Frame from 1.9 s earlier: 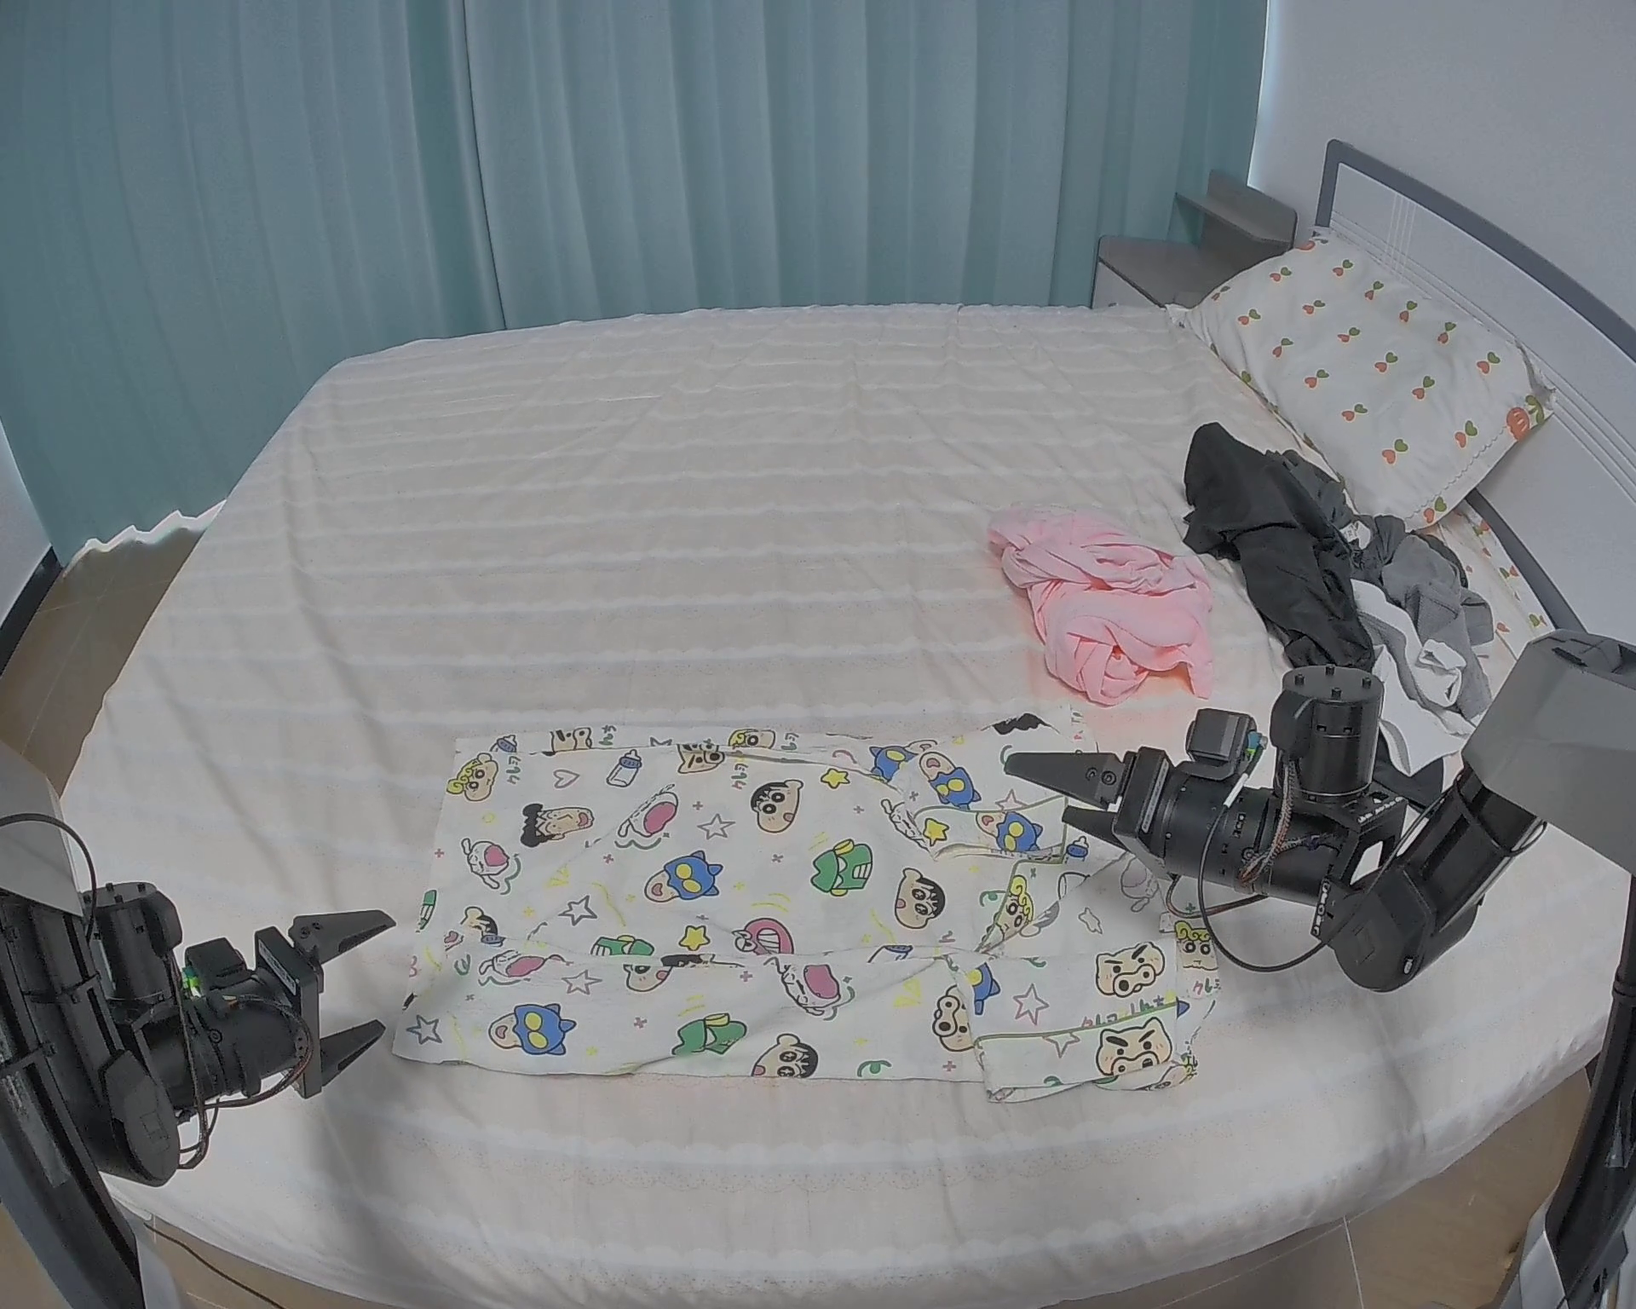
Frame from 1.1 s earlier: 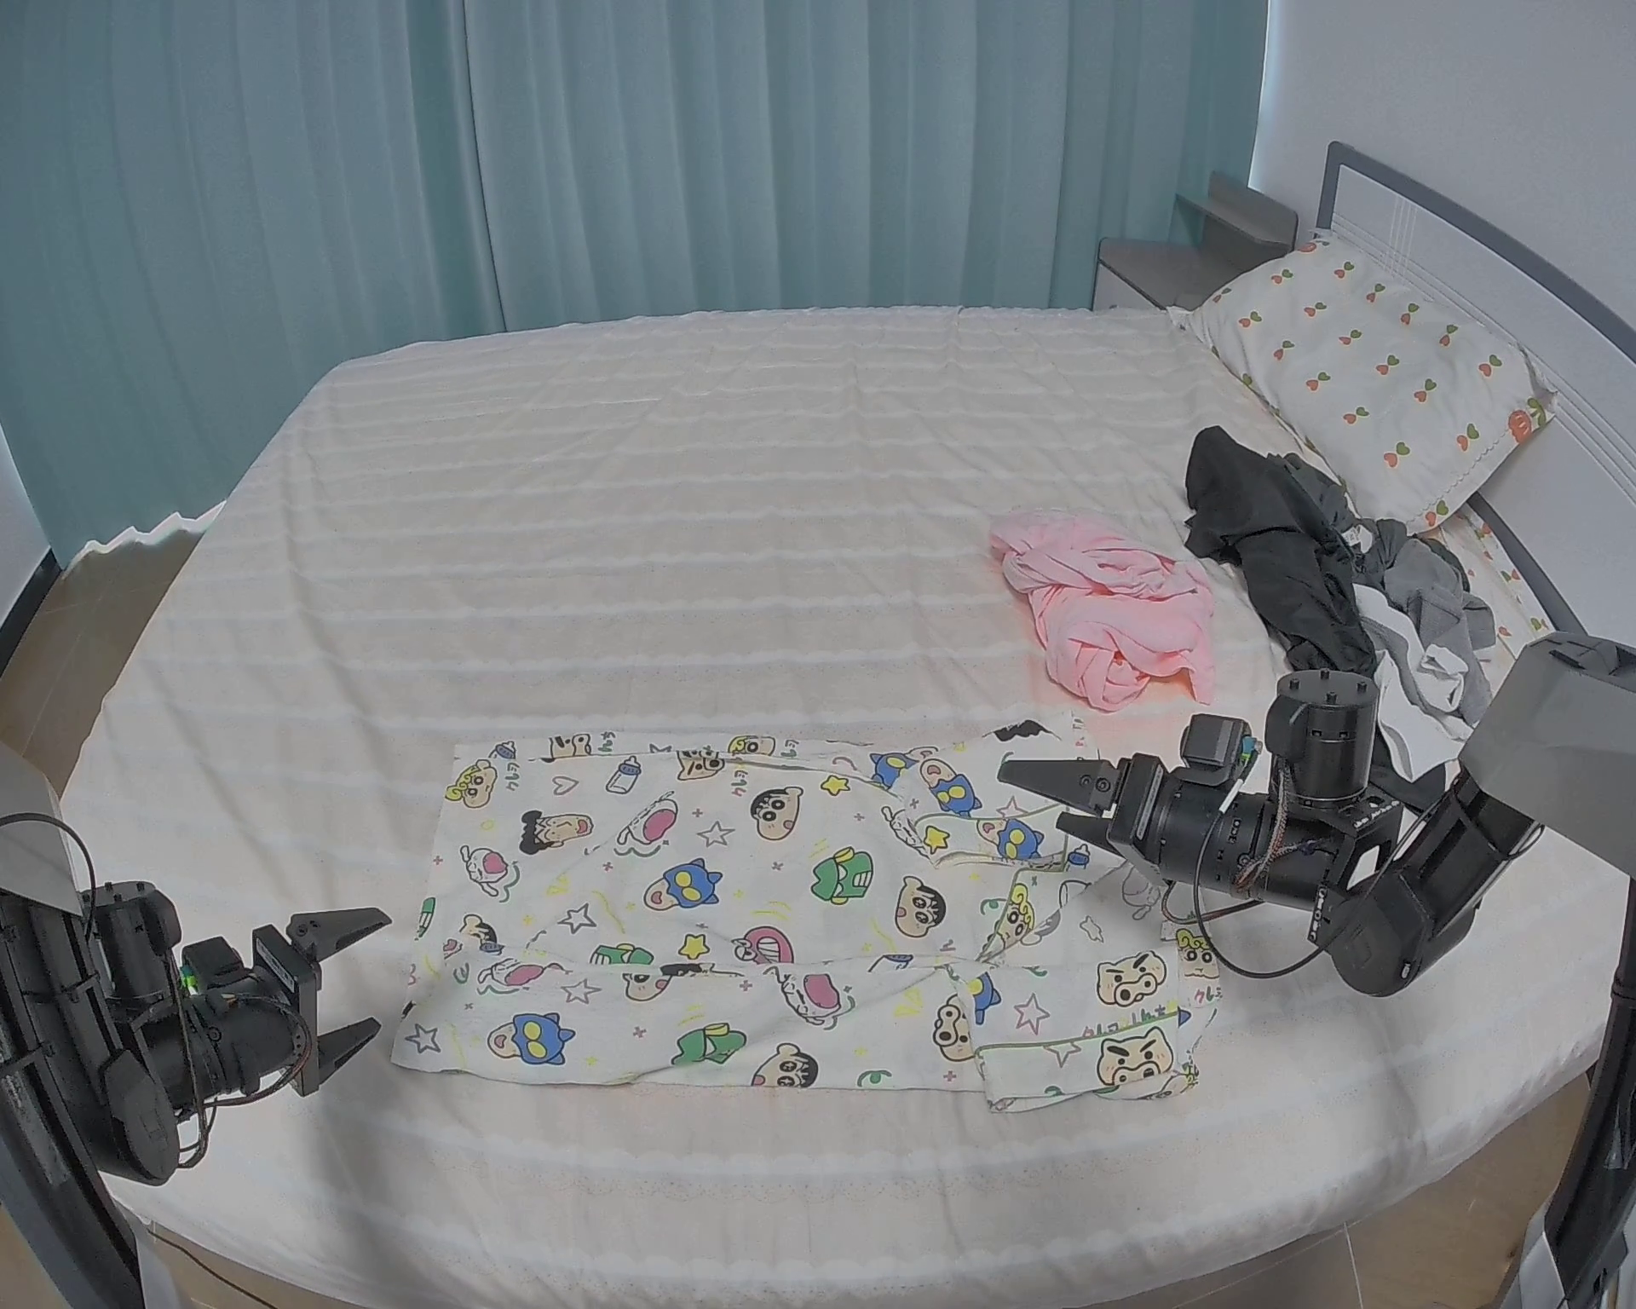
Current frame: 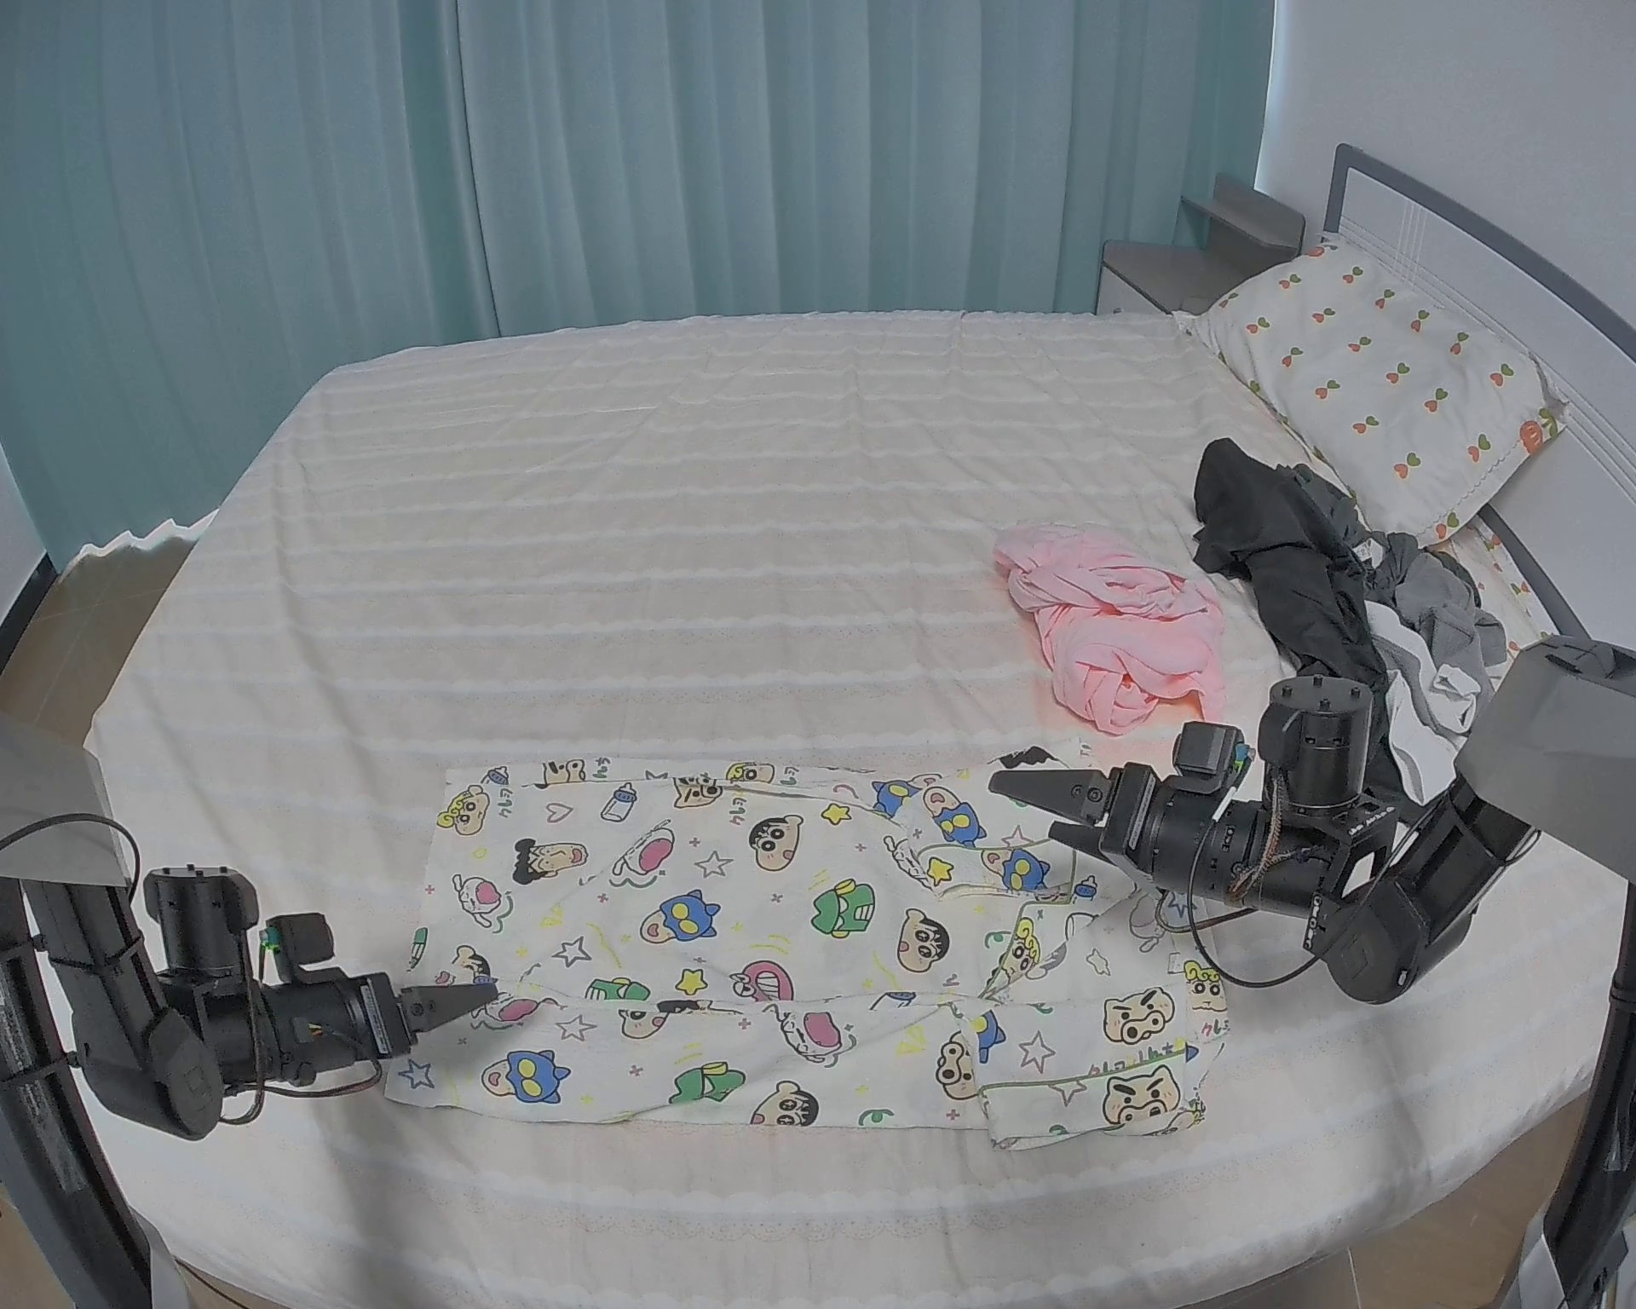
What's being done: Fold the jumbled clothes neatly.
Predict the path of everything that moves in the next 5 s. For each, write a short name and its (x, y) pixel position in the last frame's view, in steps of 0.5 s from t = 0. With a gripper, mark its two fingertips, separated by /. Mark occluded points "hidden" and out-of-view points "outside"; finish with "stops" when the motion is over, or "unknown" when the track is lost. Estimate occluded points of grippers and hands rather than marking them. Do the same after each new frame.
robot's left gripper: (419, 999)/(489, 987) (424, 983)/(504, 982) (427, 1023)/(507, 1024) (452, 1042)/(456, 1042) (436, 1055)/(440, 1055) (423, 1058)/(446, 1058) (365, 958)/(434, 923) (376, 828)/(448, 771) (397, 823)/(472, 767) (402, 812)/(479, 759) (412, 820)/(497, 786)
robot's right gripper: (996, 782)/(1053, 830) (986, 801)/(1045, 846) (984, 802)/(1044, 848) (984, 803)/(1043, 849) (984, 803)/(1043, 849) (984, 802)/(1043, 848) (1005, 770)/(1065, 821) (1022, 744)/(1098, 787) (1001, 755)/(1081, 783) (1026, 778)/(1030, 780) (1055, 686)/(1059, 689)

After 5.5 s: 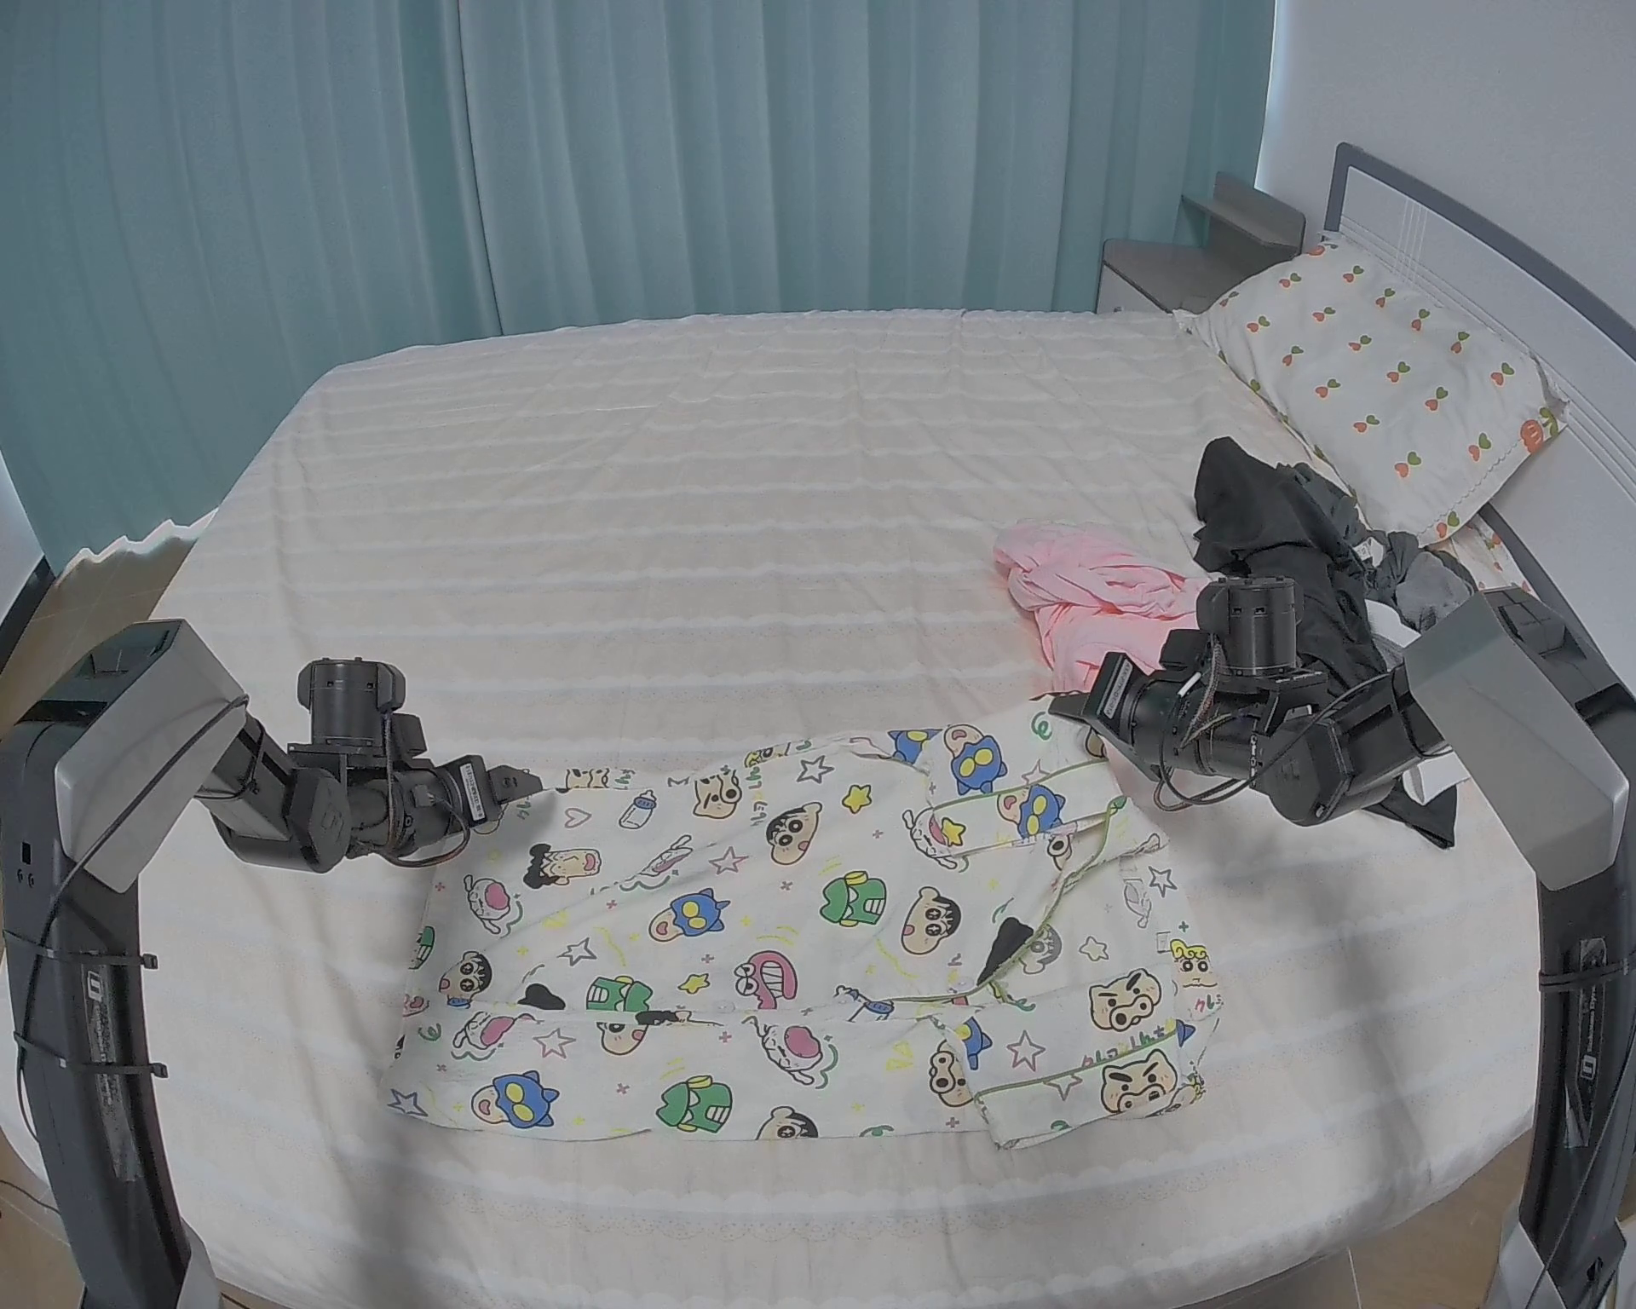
white cartoon-print shirt: (813, 938) (813, 937) (812, 935) (808, 934) (804, 938) (805, 965) (807, 992) (810, 1004) stops
robot's left gripper: (450, 817)/(534, 787) (495, 801)/(504, 798) (473, 801)/(477, 800) (454, 798)/(458, 796) (425, 795)/(429, 793) (411, 837)/(415, 836) (412, 874)/(416, 872) (413, 913)/(417, 911) (418, 948)/(422, 946) (425, 982)/(429, 981) (422, 986)/(426, 985)
robot's right gripper: (1054, 708)/(1058, 711) (1055, 713)/(1058, 716) (1059, 709)/(1062, 712) (1059, 703)/(1062, 706) (1082, 721)/(1086, 724) (1109, 783)/(1113, 785) (1120, 855)/(1124, 857) (1136, 892)/(1140, 895) (1131, 967)/(1135, 970) (1125, 984)/(1129, 987) (1093, 955)/(1172, 1002)

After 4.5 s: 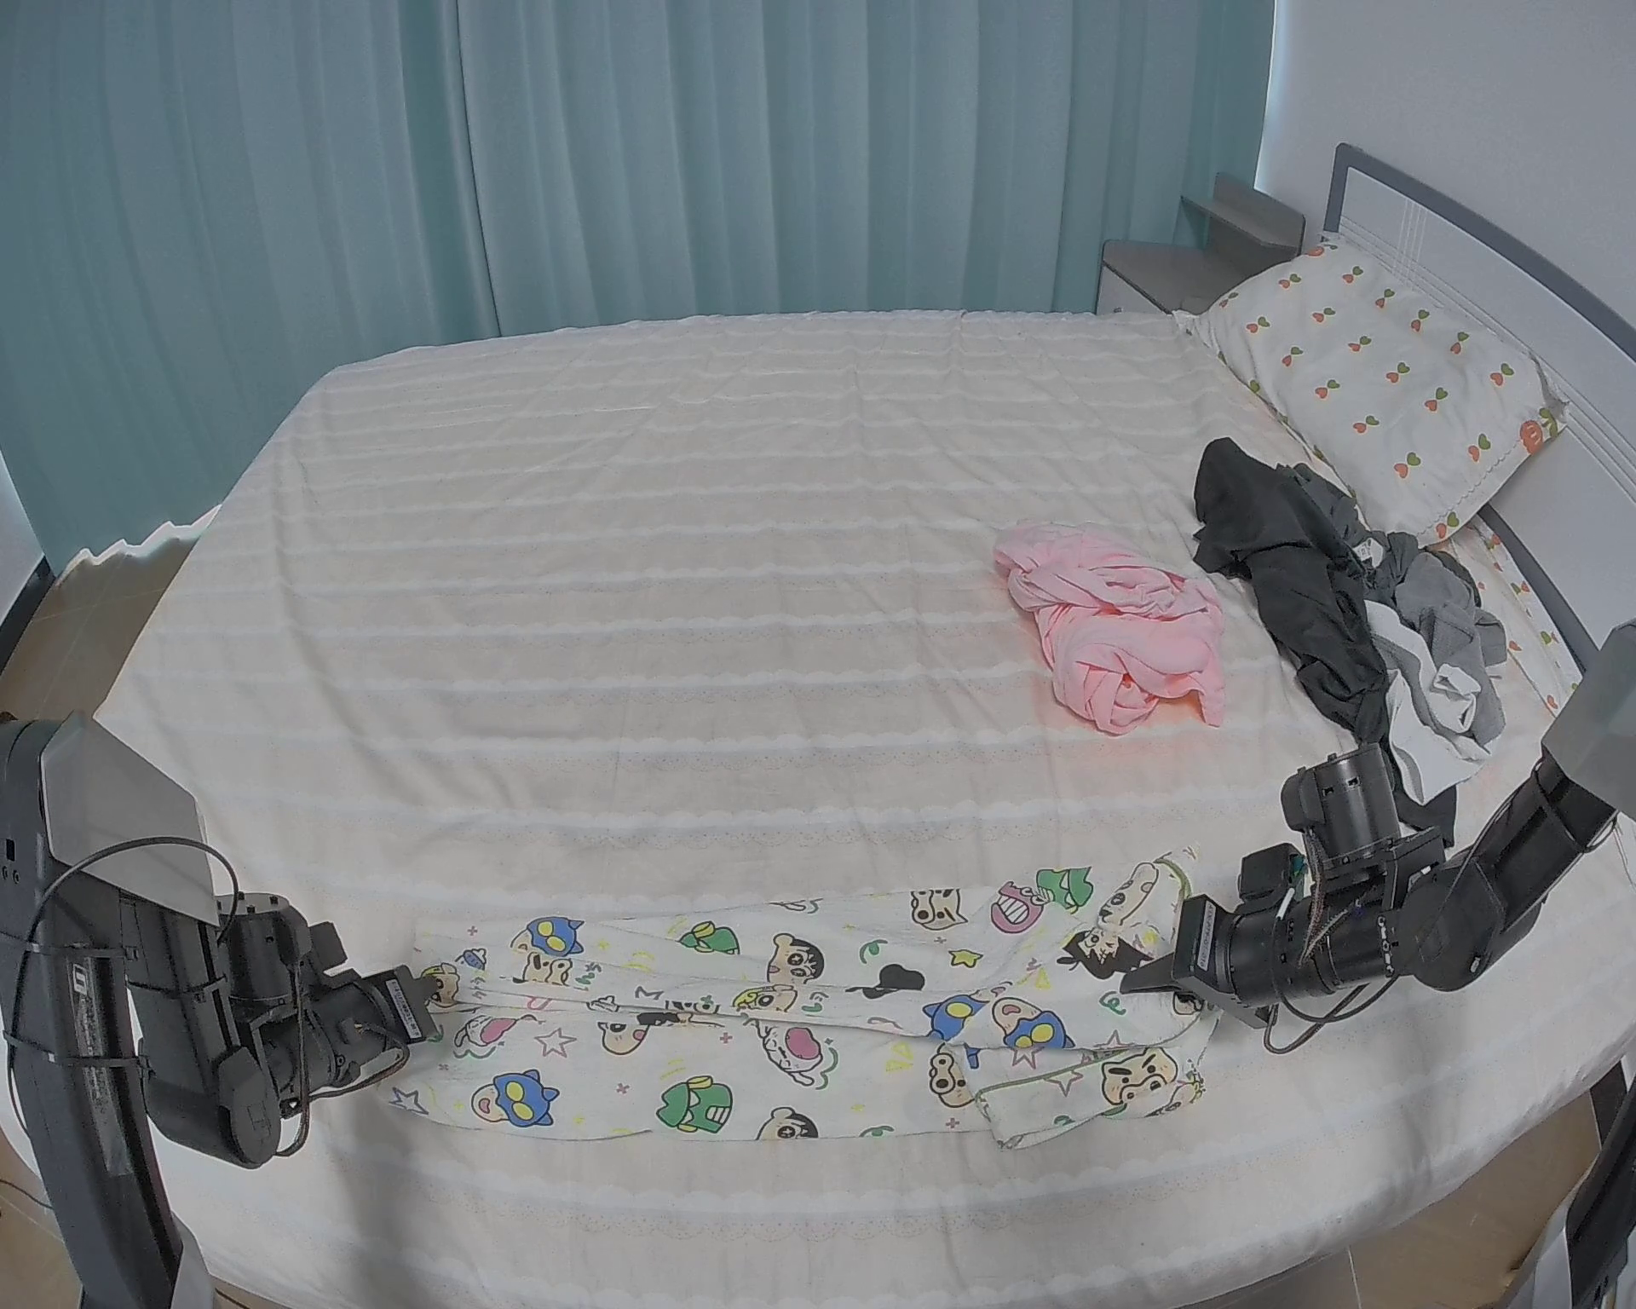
robot's left gripper: (425, 982)/(429, 981) (422, 986)/(426, 985) (409, 990)/(412, 988) (390, 1010)/(392, 1007) (389, 1014)/(391, 1011) (374, 1028)/(407, 985) (343, 1034)/(382, 970) (342, 1040)/(381, 976) stops
robot's right gripper: (1125, 984)/(1129, 987) (1093, 955)/(1172, 1002) (1129, 977)/(1209, 980) (1132, 1029)/(1203, 978) (1104, 1031)/(1174, 975) (1097, 1039)/(1167, 982) (1086, 1051)/(1151, 995) (1110, 1019)/(1114, 1017) (1114, 990)/(1117, 990) (1119, 992)/(1122, 992) (1119, 1017)/(1169, 1011)

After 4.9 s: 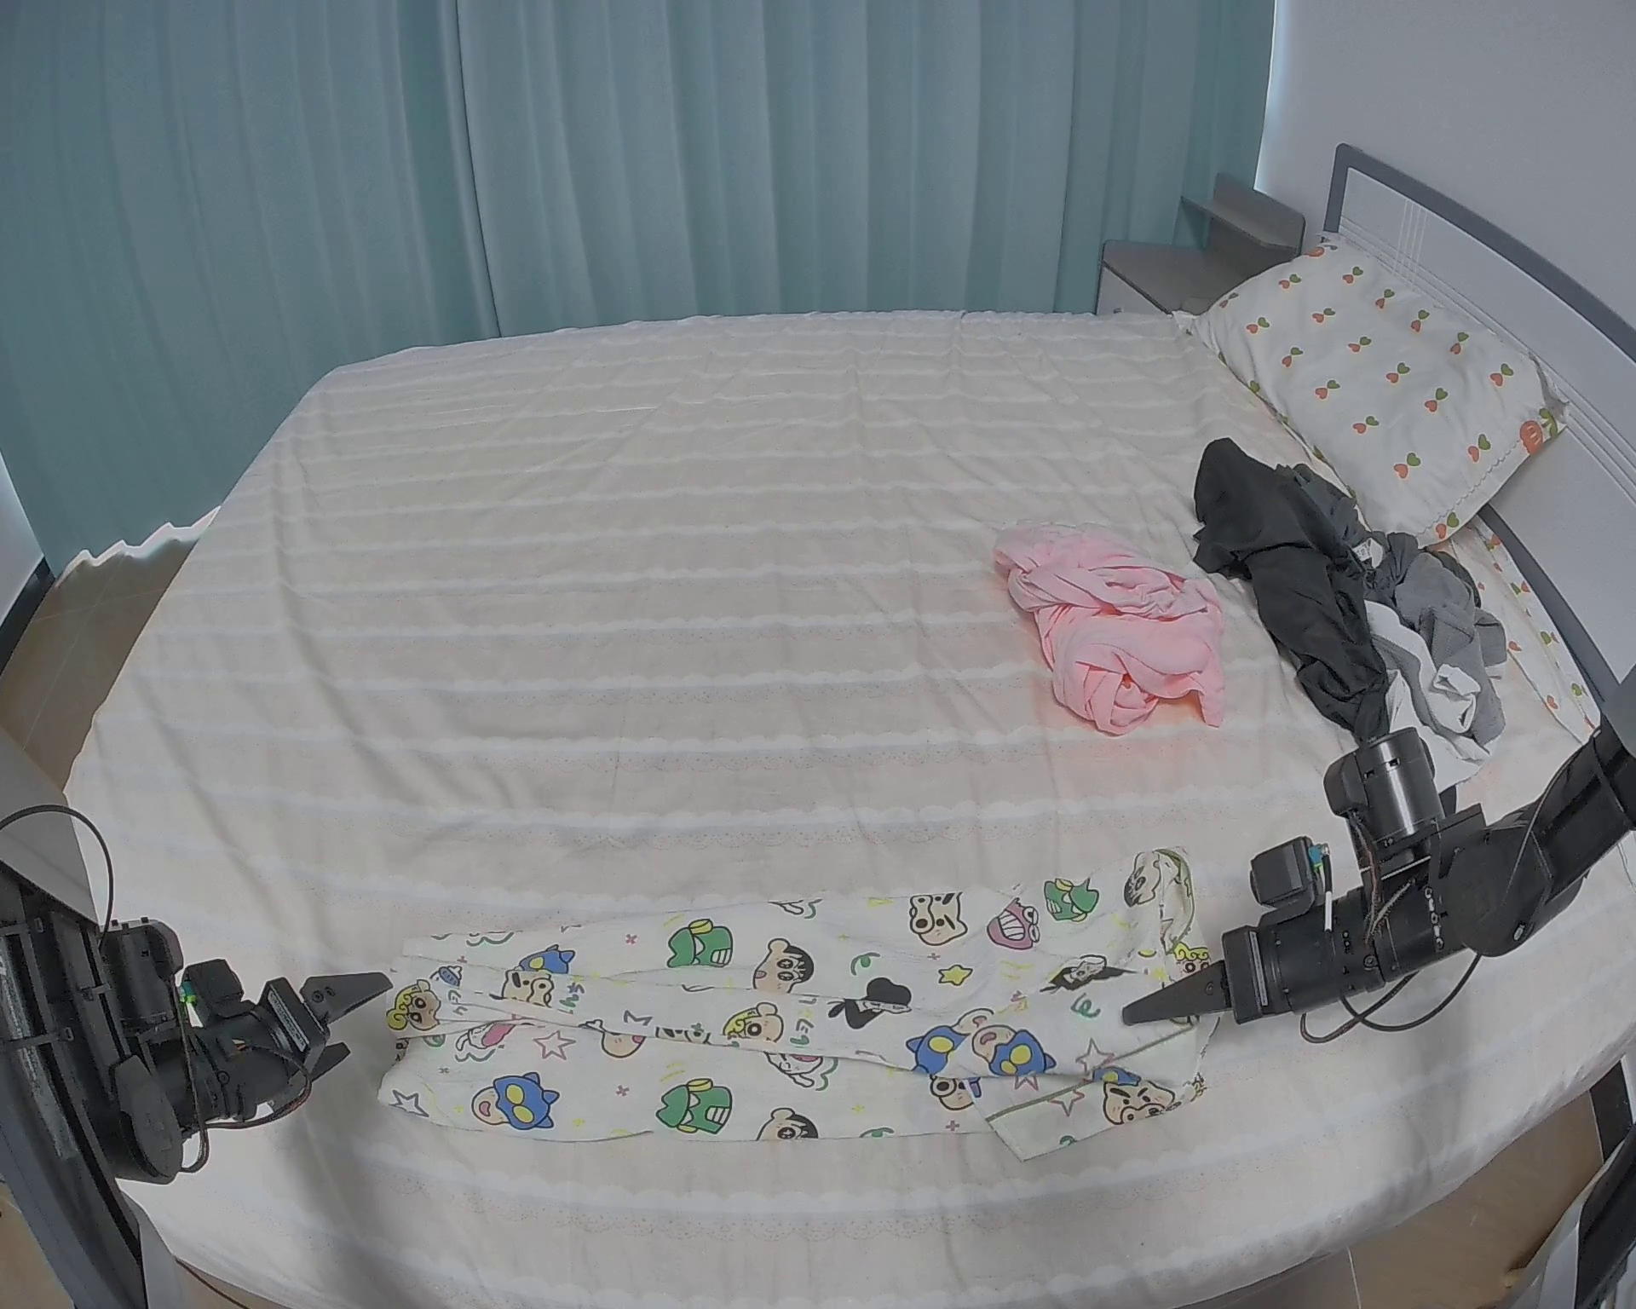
robot's right gripper: (1127, 1014)/(1151, 1013) (1122, 1074)/(1185, 1031) (1123, 1109)/(1171, 1072) (1156, 1094)/(1159, 1091) (1132, 1052)/(1135, 1050) (1094, 936)/(1097, 937) (1089, 899)/(1093, 902) (1081, 903)/(1085, 907) (1075, 866)/(1159, 937) (1024, 904)/(1125, 964) (1003, 970)/(1102, 1040)

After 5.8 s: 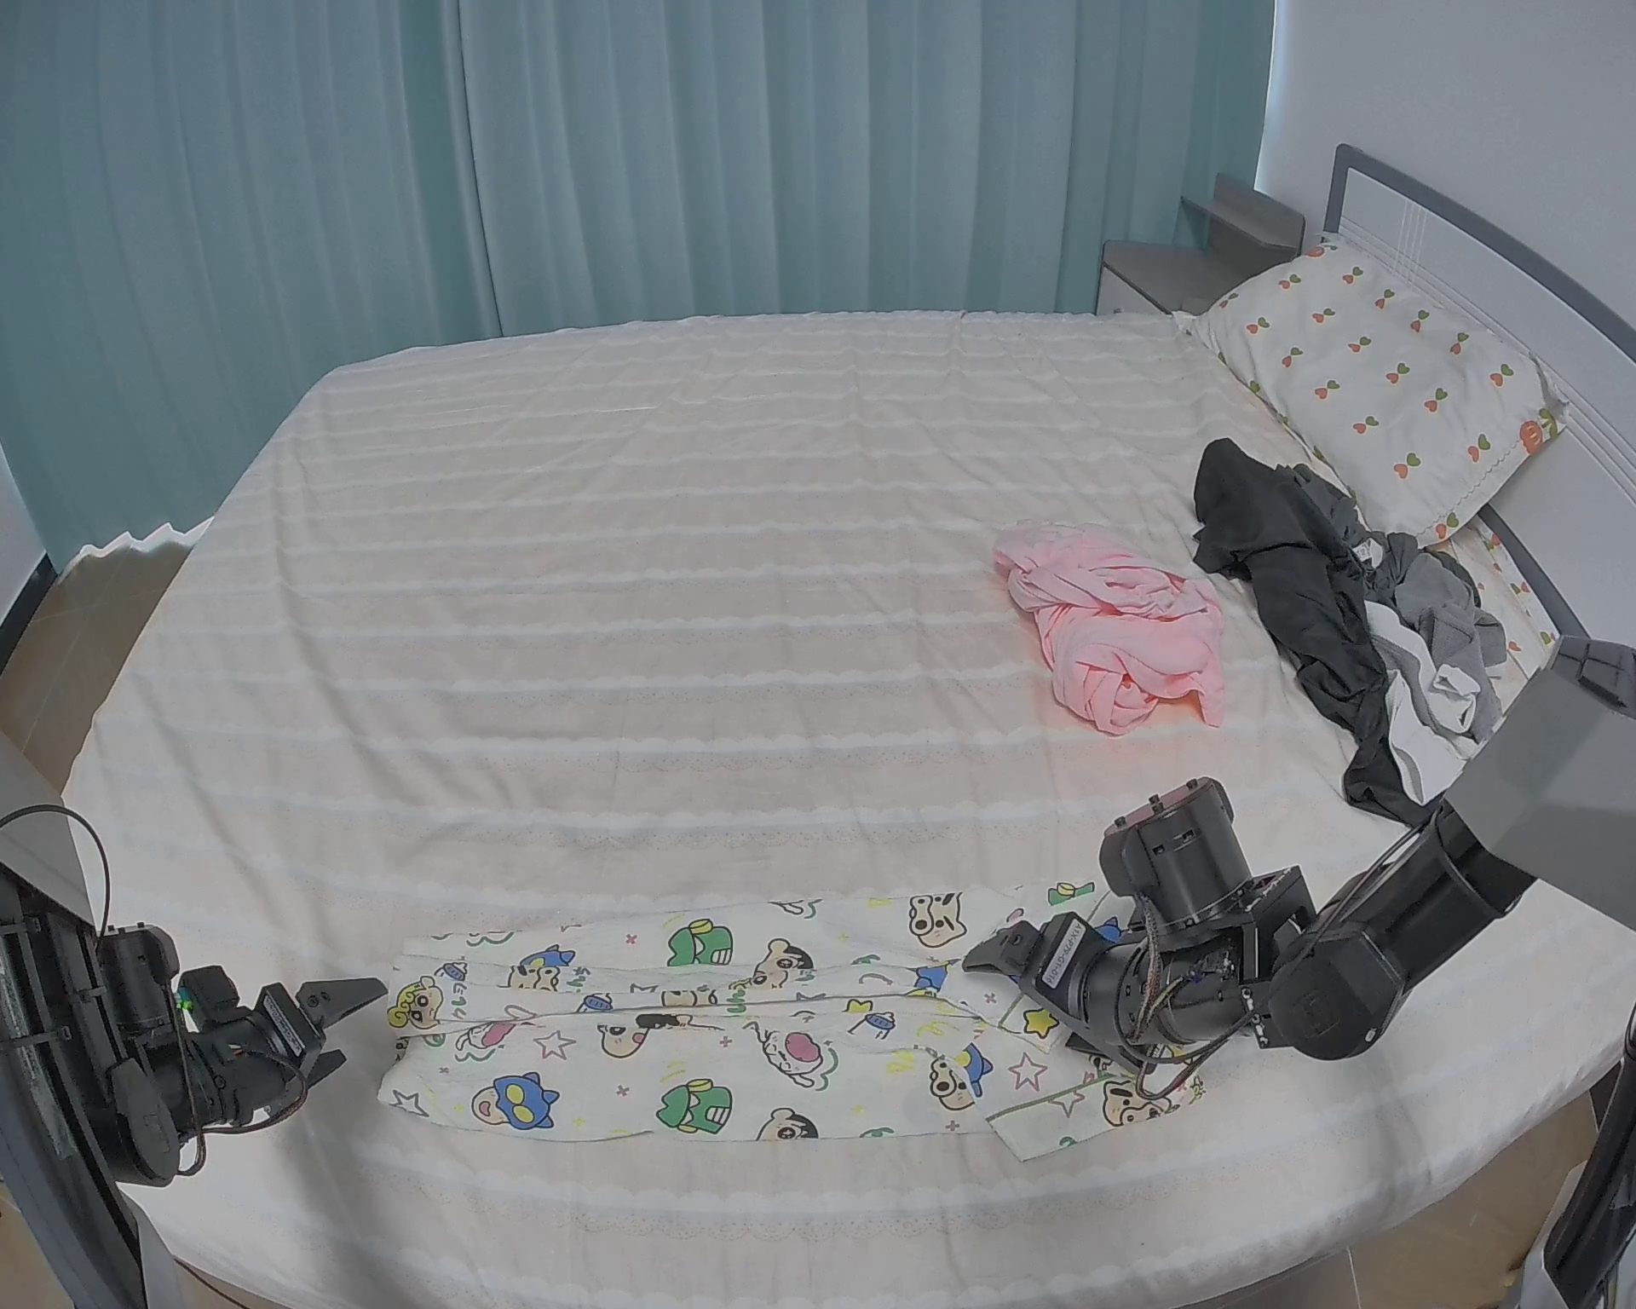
robot's right gripper: (973, 963)/(1070, 1037) (991, 909)/(1099, 978) (962, 987)/(1078, 1041) (947, 980)/(1058, 1035) (934, 911)/(1041, 974) (902, 799)/(1007, 872) (888, 761)/(992, 832) (934, 746)/(1034, 812) (1027, 832)/(1128, 866) (1046, 893)/(1134, 909) (1103, 925)/(1107, 926)

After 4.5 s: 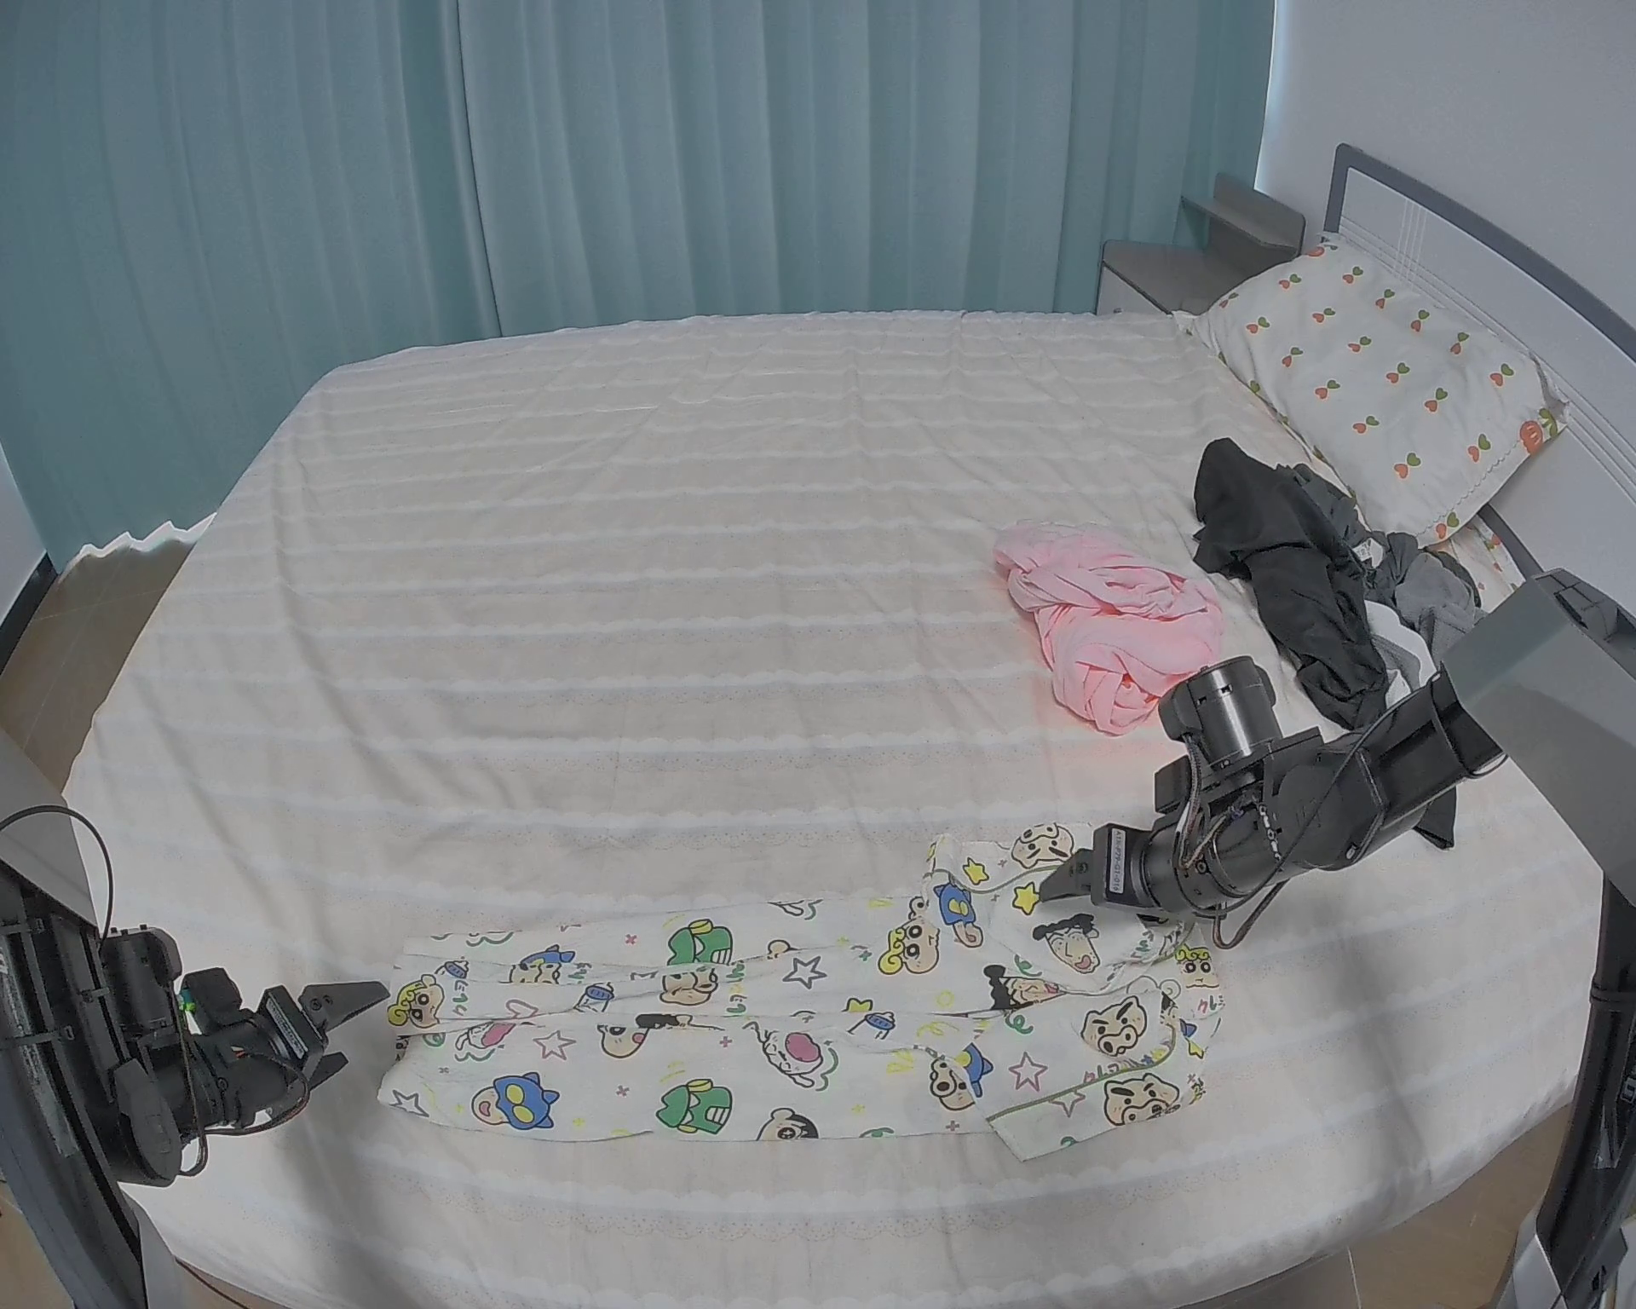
robot's left gripper: (343, 1058)/(382, 993) (343, 1059)/(382, 993) (343, 1058)/(382, 993) (343, 1058)/(382, 993) (334, 1007)/(361, 918) (364, 1019)/(418, 940) (385, 982)/(443, 909) (441, 967)/(447, 962) (429, 915)/(432, 912) (432, 909)/(438, 903) (383, 977)/(437, 909)
robot's right gripper: (1046, 893)/(1134, 909) (1103, 925)/(1107, 926) (1156, 967)/(1160, 968) (1169, 1004)/(1184, 1004) (1152, 978)/(1229, 987) (1153, 986)/(1217, 997) (1148, 1019)/(1212, 1030) (1151, 1019)/(1215, 1031) (1151, 1019)/(1215, 1031) (1151, 1020)/(1214, 1031) (1149, 931)/(1212, 962)

